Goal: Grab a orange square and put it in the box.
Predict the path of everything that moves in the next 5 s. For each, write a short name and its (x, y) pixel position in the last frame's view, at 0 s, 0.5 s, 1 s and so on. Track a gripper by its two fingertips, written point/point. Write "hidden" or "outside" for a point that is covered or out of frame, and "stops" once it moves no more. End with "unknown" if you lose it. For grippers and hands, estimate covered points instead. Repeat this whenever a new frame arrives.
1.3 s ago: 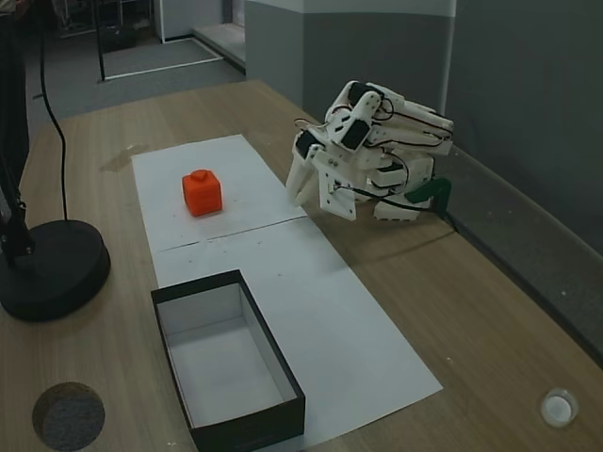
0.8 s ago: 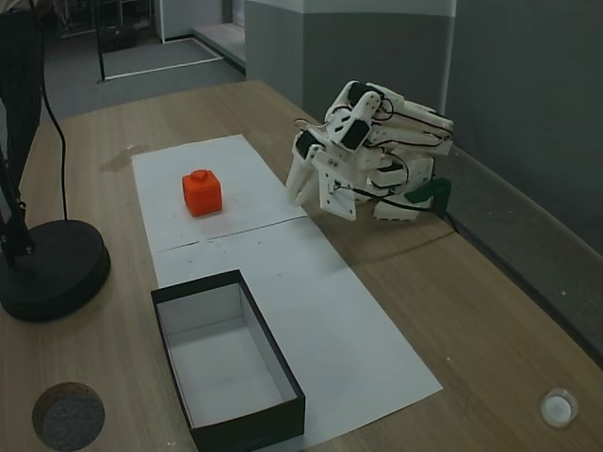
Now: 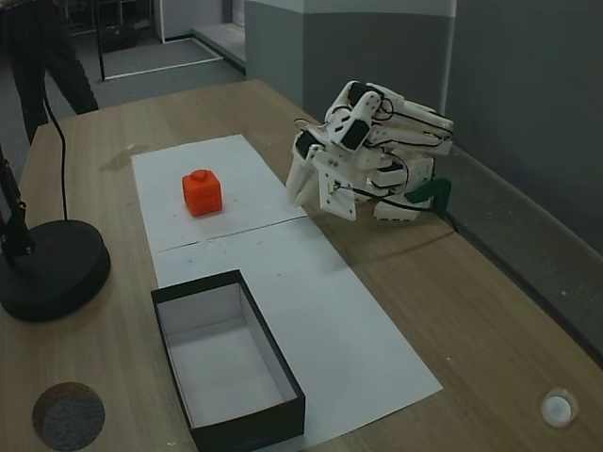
orange cube: (202, 193) (202, 193) (202, 193) (202, 193) (202, 193) (202, 193) (202, 193) (202, 193) (202, 193) (219, 172) (237, 151)
white robot gripper: (290, 201)/(298, 205) (290, 201)/(298, 205) (290, 201)/(298, 205) (290, 201)/(298, 205) (290, 201)/(298, 205) (258, 168)/(281, 183) (218, 126)/(260, 155) (187, 164)/(229, 169) (182, 183)/(223, 187) (205, 164)/(244, 167) (227, 146)/(265, 147)

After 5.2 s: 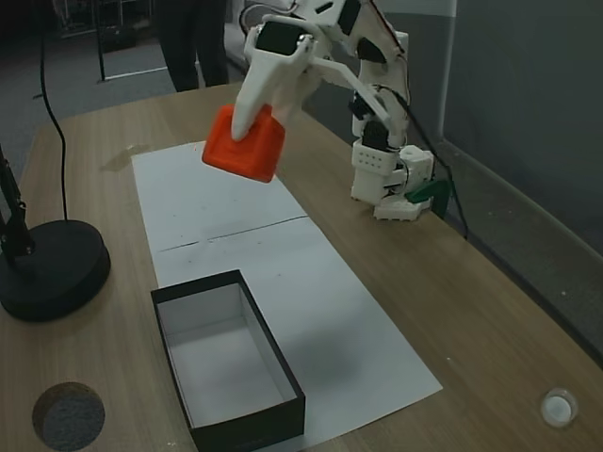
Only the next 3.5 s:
orange cube: (244, 142) (239, 221) (234, 300) (230, 348) (228, 349) stops
white robot gripper: (236, 138)/(273, 138) (226, 203)/(267, 195) (215, 267)/(261, 252) (222, 268)/(264, 253) (258, 177)/(283, 170) (293, 85)/(301, 88) (292, 96)/(295, 102) (266, 175)/(272, 180)

